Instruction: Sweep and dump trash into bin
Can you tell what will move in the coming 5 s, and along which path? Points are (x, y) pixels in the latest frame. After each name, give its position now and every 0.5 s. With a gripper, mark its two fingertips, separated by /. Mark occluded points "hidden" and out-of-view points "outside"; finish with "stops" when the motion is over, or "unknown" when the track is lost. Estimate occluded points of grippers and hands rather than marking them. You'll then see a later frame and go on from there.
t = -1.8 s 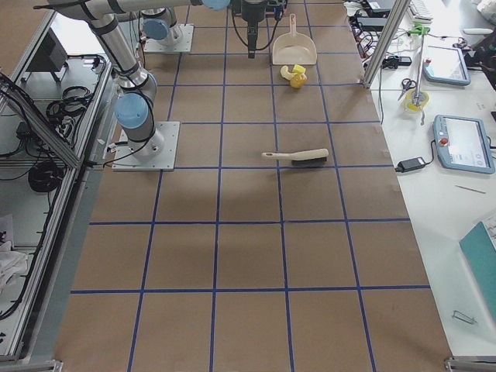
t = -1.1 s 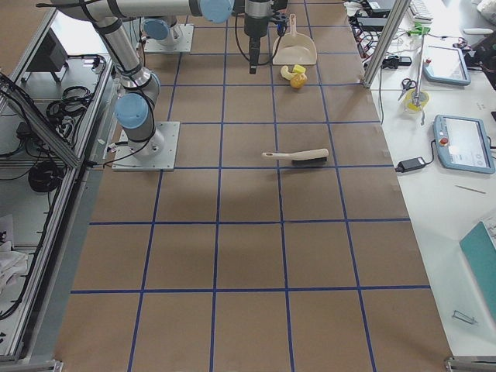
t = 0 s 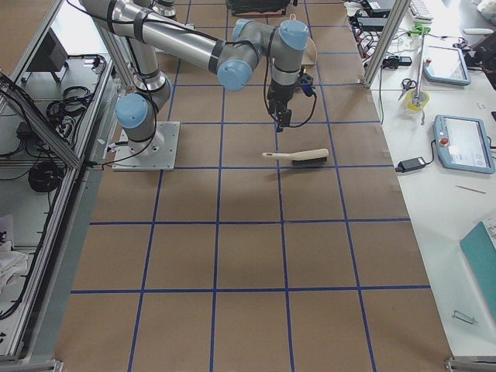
cream hand brush with black bristles: (300, 157) (300, 157) (300, 157) (300, 157) (300, 157) (300, 157) (300, 157) (300, 156) (300, 155) (299, 155) (300, 143)
robot's left gripper: (294, 7)/(284, 15) (301, 14)/(286, 18) (300, 20)/(285, 21) (300, 26)/(284, 27) (298, 29)/(283, 29) (296, 29)/(287, 29) stops
robot's right gripper: (270, 112)/(277, 129) (272, 130)/(281, 147) (273, 143)/(281, 161) (272, 148)/(279, 166) (271, 151)/(277, 169) (270, 154)/(275, 168) (270, 154)/(275, 167) (271, 153)/(275, 165) (272, 153)/(276, 164) (273, 156)/(274, 162) (273, 154)/(275, 159)

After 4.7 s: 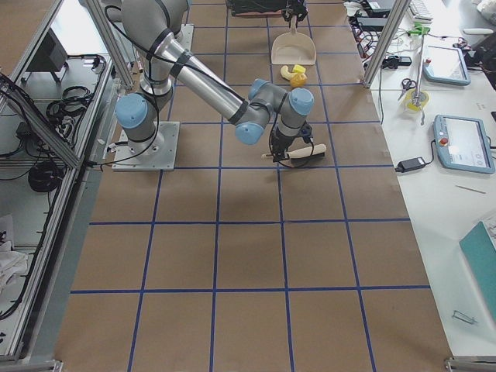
cream hand brush with black bristles: (299, 154) (301, 136) (303, 118) (301, 105) (295, 95) (290, 86) (286, 79) (286, 72) (286, 64) (284, 55) (283, 49)
yellow sponge piece: (299, 70) hidden hidden hidden hidden (299, 70) (296, 65) (289, 60) (285, 55) (284, 48) hidden
orange food lump: (298, 81) (298, 81) (298, 81) (299, 80) (299, 79) (299, 78) (300, 74) (301, 67) (301, 58) (301, 49) (303, 46)
robot's right gripper: (273, 156)/(274, 161) (277, 146)/(278, 151) (281, 117)/(282, 121) (273, 93)/(272, 97) (265, 84)/(265, 88) (265, 78)/(265, 82) (265, 75)/(264, 79) (263, 69)/(262, 73) (263, 61)/(263, 65) (262, 50)/(262, 54) (260, 41)/(259, 45)

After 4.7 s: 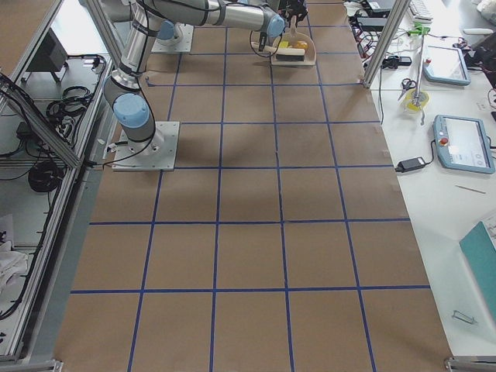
cream hand brush with black bristles: (284, 52) (283, 47) (291, 52) (298, 63) (300, 91) (302, 119) (303, 142) (305, 147) (307, 151) stops
robot's left gripper: (296, 28)/(291, 28) (296, 28)/(291, 28) (296, 28)/(291, 28) (296, 28)/(291, 28) (294, 18)/(288, 19) outside outside outside outside outside outside
robot's right gripper: (261, 46)/(260, 50) (261, 41)/(260, 45) (267, 46)/(266, 50) (275, 51)/(274, 55) (277, 85)/(277, 89) (275, 119)/(276, 123) (276, 137)/(276, 142) (280, 144)/(281, 149) (280, 146)/(281, 152) stops

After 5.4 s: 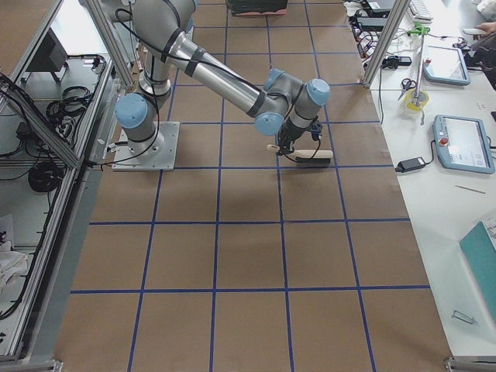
beige dustpan: hidden hidden (289, 13) (292, 27) (295, 41) (296, 45) stops
robot's left gripper: outside outside outside (296, 18)/(291, 18) (297, 27)/(291, 27) (298, 28)/(293, 28) (298, 29)/(293, 29) (302, 28)/(289, 28) (300, 16)/(285, 17) (289, 2)/(274, 4) outside
robot's right gripper: (278, 150)/(279, 155) (278, 150)/(278, 155) (277, 150)/(278, 156) (281, 145)/(282, 154) (290, 123)/(292, 140) (286, 88)/(287, 104) (280, 64)/(281, 79) (275, 55)/(278, 70) (273, 50)/(276, 65) stops

